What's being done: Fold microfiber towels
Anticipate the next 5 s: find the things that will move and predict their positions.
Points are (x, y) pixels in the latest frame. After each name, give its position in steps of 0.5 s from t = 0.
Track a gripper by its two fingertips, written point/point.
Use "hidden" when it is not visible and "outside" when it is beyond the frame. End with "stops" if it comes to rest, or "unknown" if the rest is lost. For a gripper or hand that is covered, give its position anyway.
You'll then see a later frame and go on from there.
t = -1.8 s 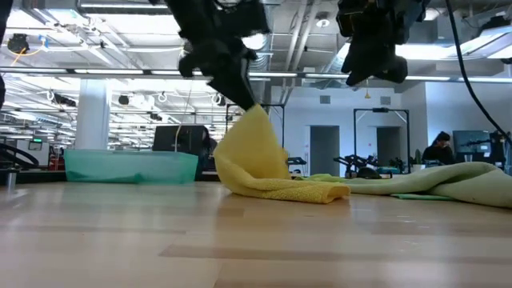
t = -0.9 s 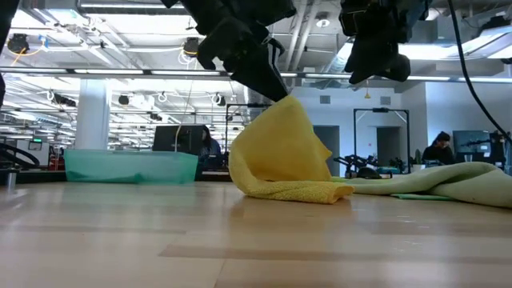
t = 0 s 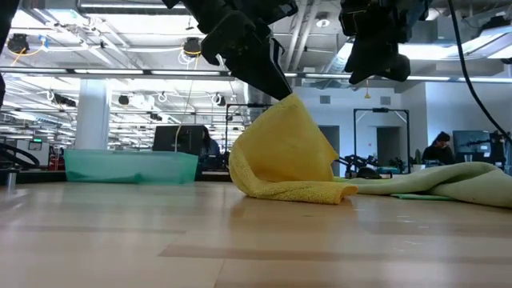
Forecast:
yellow microfiber towel: (284, 156) (282, 187) (282, 187) (282, 187) (282, 187) (278, 187) (263, 186) (208, 184) (194, 184) stops
robot's left gripper: (293, 100)/(291, 101) (294, 99)/(290, 100) (224, 119)/(224, 115) (251, 129)/(250, 126) (241, 160)/(240, 161) (245, 172)/(244, 174) (232, 193)/(232, 196) (179, 188)/(169, 192) (187, 154)/(181, 154) (178, 145)/(183, 136) (160, 176)/(168, 169)

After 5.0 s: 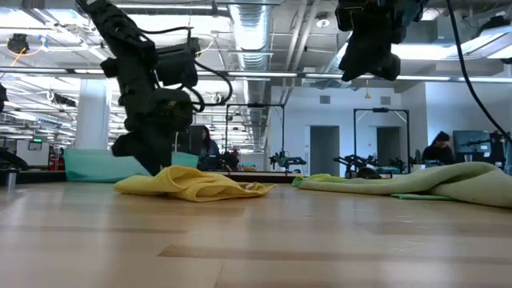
yellow microfiber towel: (191, 185) (192, 185) (174, 173) (155, 160) (137, 147) (139, 139) (147, 149) (147, 155) (146, 159) (145, 163) (145, 163)
robot's left gripper: (160, 176)/(168, 169) (168, 186)/(176, 178) (170, 190)/(171, 189) (150, 152)/(150, 152) (145, 121)/(145, 121) (143, 129)/(143, 129) (151, 138)/(151, 138) (155, 140)/(154, 140) (156, 141)/(155, 142) (152, 130)/(149, 135) (213, 98)/(214, 96)
robot's right gripper: (341, 70)/(344, 81) (342, 70)/(345, 81) (343, 71)/(346, 82) (343, 71)/(346, 82) (343, 71)/(346, 82) (343, 71)/(346, 82) (343, 71)/(346, 82) (343, 71)/(346, 82) (343, 71)/(346, 82) (343, 71)/(346, 82) (365, 89)/(370, 98)

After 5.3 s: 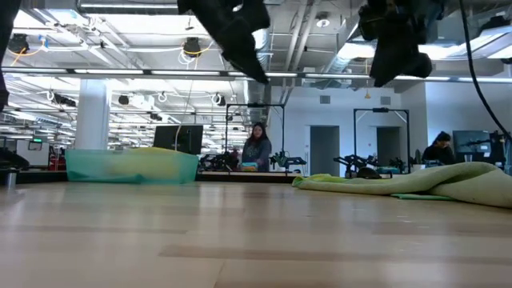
pale green towel with teal trim: (436, 184) (436, 184) (430, 184) (424, 185) (416, 185) (398, 186) (387, 187) stops
robot's left gripper: (264, 84)/(264, 82) (278, 114)/(281, 111) (277, 71)/(281, 64) (255, 48)/(258, 42) (233, 48)/(236, 43) (208, 59)/(210, 54) (185, 77)/(187, 71) (181, 103)/(185, 96) (188, 101)/(192, 93) stops
robot's right gripper: (372, 79)/(377, 88) (389, 98)/(395, 105) (395, 161)/(403, 162) (389, 190)/(397, 189) (355, 196)/(361, 198) (328, 191)/(333, 196) (329, 130)/(334, 137) (357, 133)/(361, 135) (382, 169)/(390, 170) (403, 184)/(412, 184) (396, 184)/(407, 184)

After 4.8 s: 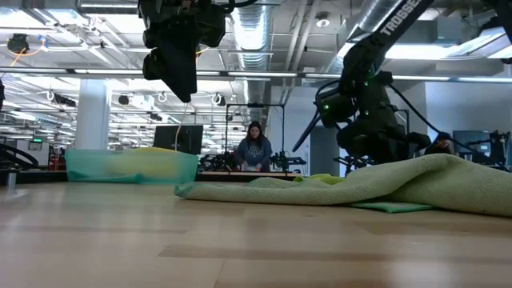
pale green towel with teal trim: (387, 187) (387, 187) (386, 187) (386, 187) (384, 187) (383, 187) (383, 187) (381, 186) (372, 177) (363, 169) (356, 160)
robot's left gripper: (188, 101)/(192, 93) (188, 101)/(192, 93) (188, 101)/(192, 93) (188, 101)/(192, 93) (188, 101)/(192, 93) (188, 101)/(192, 93) (188, 101)/(192, 93) (188, 101)/(192, 93) (188, 101)/(192, 93) (188, 101)/(192, 93) (230, 82)/(233, 73)
robot's right gripper: (395, 185)/(405, 185) (396, 184)/(407, 184) (408, 194)/(420, 194) (402, 194)/(411, 195) (385, 191)/(396, 193) (376, 183)/(386, 185) (378, 187)/(389, 189) (380, 191)/(390, 192) (385, 196)/(387, 196) (332, 138)/(332, 138) (323, 74)/(323, 74)

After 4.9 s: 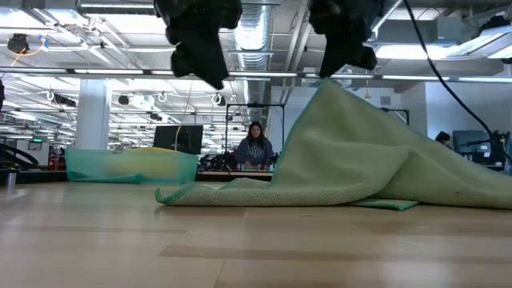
pale green towel with teal trim: (357, 161) (355, 158) (354, 158) (354, 158) (351, 157) (340, 155) (328, 152) (324, 152) (323, 151) (310, 140) (286, 126)
robot's left gripper: (220, 88)/(223, 79) (286, 77)/(291, 70) (306, 79)/(312, 74) (322, 86)/(328, 79) (326, 76)/(326, 76) (309, 68)/(309, 68) (309, 47)/(309, 47) (290, 52)/(290, 52) (295, 48)/(295, 48) (278, 25)/(278, 25) outside
robot's right gripper: (322, 79)/(322, 79) (321, 68)/(321, 68) (319, 67)/(319, 67) (318, 66)/(318, 66) (317, 65)/(317, 66) (317, 60)/(319, 67) (321, 70)/(319, 81) (310, 57)/(307, 67) (305, 65)/(298, 76) (324, 77)/(315, 88) (328, 78)/(320, 88)

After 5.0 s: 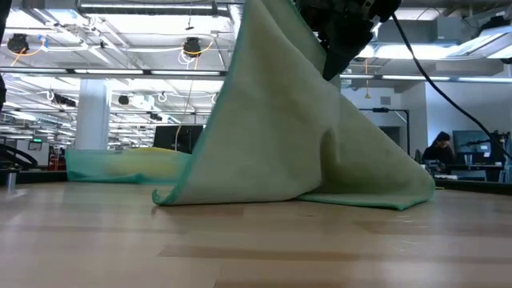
pale green towel with teal trim: (286, 126) (269, 117) (245, 110) (246, 109) (245, 108) (219, 100) (199, 94) (198, 94) (202, 95) (207, 95) (219, 95)
robot's right gripper: (328, 78)/(320, 88) (328, 79)/(319, 88) (319, 74)/(311, 84) (311, 71)/(306, 82) (303, 85)/(300, 95) (298, 96)/(297, 104) (284, 87)/(283, 95) (282, 81)/(280, 90) (274, 83)/(274, 91) (262, 79)/(264, 86) (267, 87)/(269, 93)

